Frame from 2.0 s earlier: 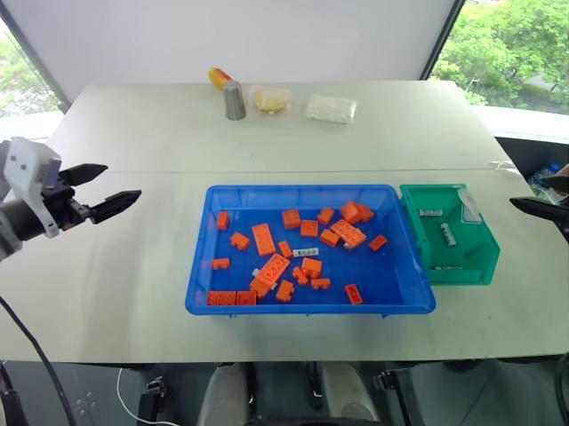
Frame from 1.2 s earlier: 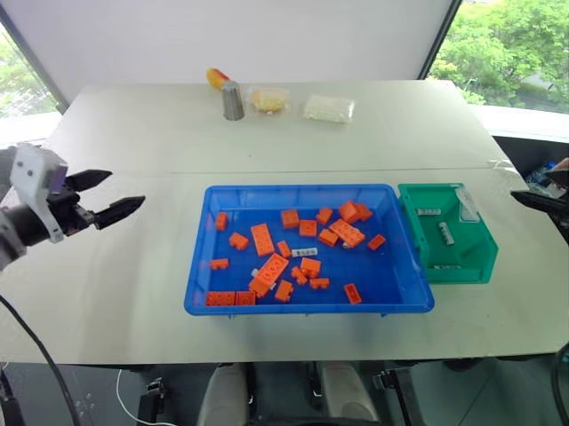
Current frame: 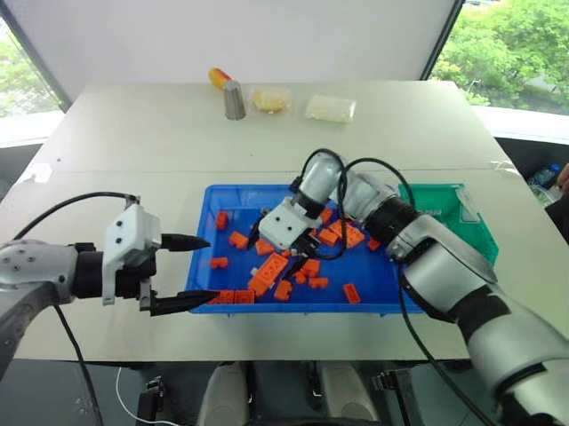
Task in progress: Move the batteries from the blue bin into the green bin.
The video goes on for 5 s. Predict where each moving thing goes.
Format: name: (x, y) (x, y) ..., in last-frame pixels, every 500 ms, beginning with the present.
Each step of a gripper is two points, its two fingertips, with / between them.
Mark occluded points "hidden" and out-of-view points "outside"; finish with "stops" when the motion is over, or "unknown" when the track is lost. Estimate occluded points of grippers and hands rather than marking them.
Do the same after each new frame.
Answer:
white battery: (261, 279) (261, 279) (261, 279) (261, 279) (260, 278) (255, 276) (334, 183) (416, 188) hidden hidden hidden
long orange brick: (271, 270) (269, 269) (223, 247) (225, 238) (229, 244) stops
square orange brick: (310, 267) (324, 265) (324, 265) (324, 265) (324, 265) hidden (326, 266) (326, 266) (328, 266) stops
small orange brick: (300, 275) (306, 265) (306, 265) hidden hidden hidden (309, 266) (309, 266) (311, 268) (316, 270) (319, 272)
small orange brick: (283, 290) (283, 290) (283, 290) (283, 290) (284, 291) (289, 296) (295, 296) stops
left gripper: (211, 245)/(220, 293) (203, 226)/(216, 274) (203, 223)/(218, 269) (215, 219)/(226, 264) (224, 217)/(233, 262) (222, 218)/(230, 264) (226, 214)/(234, 259) (232, 213)/(240, 257) stops
right gripper: (246, 249)/(284, 279) (261, 262)/(276, 277) (215, 222)/(228, 251) (240, 218)/(244, 250) (265, 249)/(268, 281) (257, 264)/(263, 287) (343, 183)/(341, 194) (426, 192)/(419, 200) (415, 207)/(402, 220) (350, 229)/(345, 240) (300, 245)/(301, 254)

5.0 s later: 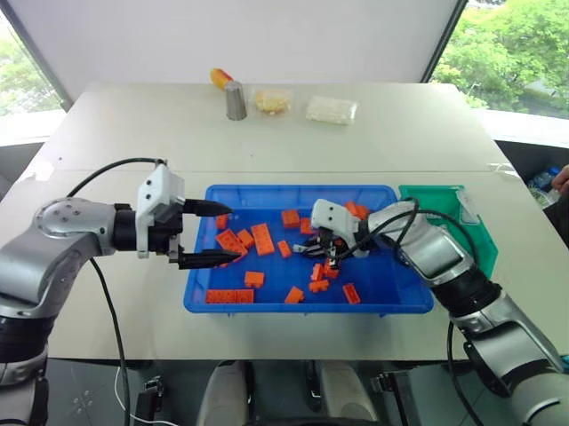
white battery: (305, 248) (430, 182) (429, 226) hidden hidden hidden hidden hidden hidden hidden hidden
white battery: hidden (349, 240) (349, 240) hidden (363, 248) (378, 251) stops
square orange brick: (309, 228) (309, 228) (309, 228) (309, 228) (309, 228) (299, 247) (296, 252) stops
small orange brick: hidden (325, 216) (325, 216) (322, 215) (312, 214) stops
square orange brick: hidden (329, 238) (329, 238) (328, 239) (321, 246) (320, 253) stops
small orange brick: hidden (377, 242) (377, 242) hidden hidden (392, 248) (387, 246) (387, 246) (391, 248) (389, 247) hidden
left gripper: (233, 210)/(242, 254) (237, 207)/(245, 251) (242, 205)/(249, 249) (243, 207)/(250, 250) (246, 206)/(252, 251) (247, 204)/(254, 249) (243, 209)/(251, 253) (247, 205)/(255, 249) (244, 213)/(252, 257) (244, 209)/(252, 254) (247, 209)/(256, 253)
right gripper: (300, 245)/(301, 254) (432, 172)/(423, 180) (425, 185)/(405, 202) (354, 221)/(335, 241) (349, 228)/(340, 238) (335, 212)/(329, 221) (380, 228)/(362, 248) (389, 202)/(384, 242) (370, 231)/(385, 259) (377, 232)/(395, 268) (373, 241)/(387, 271)

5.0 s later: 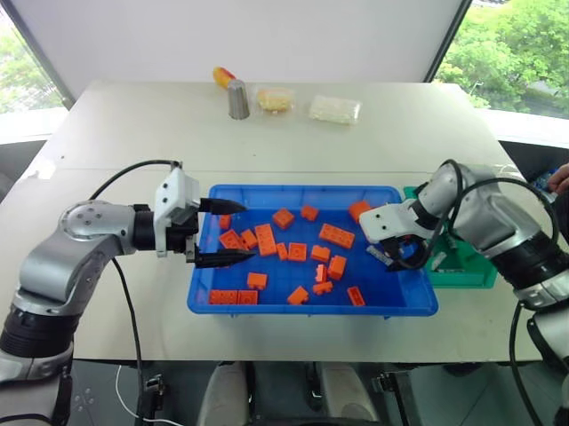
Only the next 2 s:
white battery: (380, 254) (380, 260) (401, 252) (422, 243) (430, 240)
left gripper: (247, 209)/(256, 253) (247, 209)/(255, 253) (242, 206)/(250, 249) (238, 203)/(244, 245) (213, 194)/(223, 233)
right gripper: (373, 241)/(387, 271) (375, 256)/(380, 264) (410, 221)/(406, 235) (444, 187)/(431, 205) (469, 176)/(456, 198)

